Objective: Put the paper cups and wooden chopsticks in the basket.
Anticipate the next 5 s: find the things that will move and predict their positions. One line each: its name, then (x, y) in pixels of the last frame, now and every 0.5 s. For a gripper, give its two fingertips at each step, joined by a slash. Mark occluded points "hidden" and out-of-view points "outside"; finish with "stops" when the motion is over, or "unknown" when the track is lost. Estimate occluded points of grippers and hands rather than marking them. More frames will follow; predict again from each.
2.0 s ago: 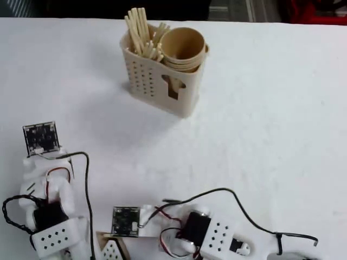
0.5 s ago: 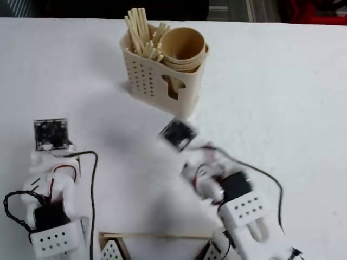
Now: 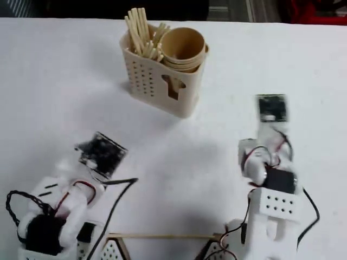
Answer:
left gripper: (76, 146)/(104, 158) (151, 175)/(156, 199) (171, 215)/(170, 236) (174, 217)/(171, 236) (176, 218)/(172, 233) (178, 218)/(176, 226) (181, 214)/(179, 218) (181, 208)/(180, 212) (180, 193)/(180, 197) (173, 133)/(175, 137) (149, 58)/(153, 60)
right gripper: (244, 147)/(261, 147) (277, 151)/(293, 160) (285, 154)/(300, 164) stops

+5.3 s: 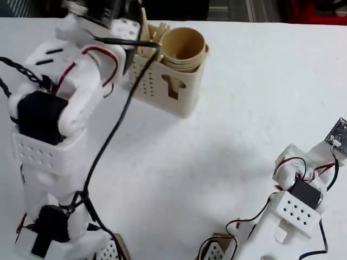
wooden chopstick: (145, 31) (141, 34) (142, 39) (142, 42) stops
left gripper: (133, 12)/(138, 14) (125, 16)/(130, 17) (131, 39)/(136, 40) (127, 47)/(144, 51) (108, 39)/(137, 44) (86, 66)/(91, 67) (69, 112)/(73, 112) (81, 124)/(85, 124) (92, 134)/(95, 134) (94, 141)/(98, 141) (94, 142)/(98, 142)
right gripper: (285, 154)/(300, 164) (284, 153)/(299, 163) (284, 153)/(299, 163) (281, 152)/(296, 161) (278, 152)/(294, 160) (273, 151)/(290, 158) (260, 147)/(277, 152) (251, 144)/(272, 148) (237, 144)/(261, 145) (215, 150)/(239, 146) (215, 157)/(238, 154)

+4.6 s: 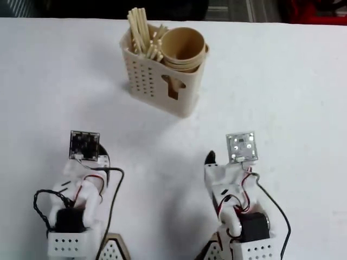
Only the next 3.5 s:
left gripper: (94, 142)/(98, 142) (94, 142)/(98, 142) (94, 142)/(98, 142) (97, 162)/(101, 162) (99, 174)/(103, 174) stops
right gripper: (212, 151)/(236, 147) (216, 159)/(239, 155) (216, 166)/(237, 163) (216, 176)/(235, 173) stops

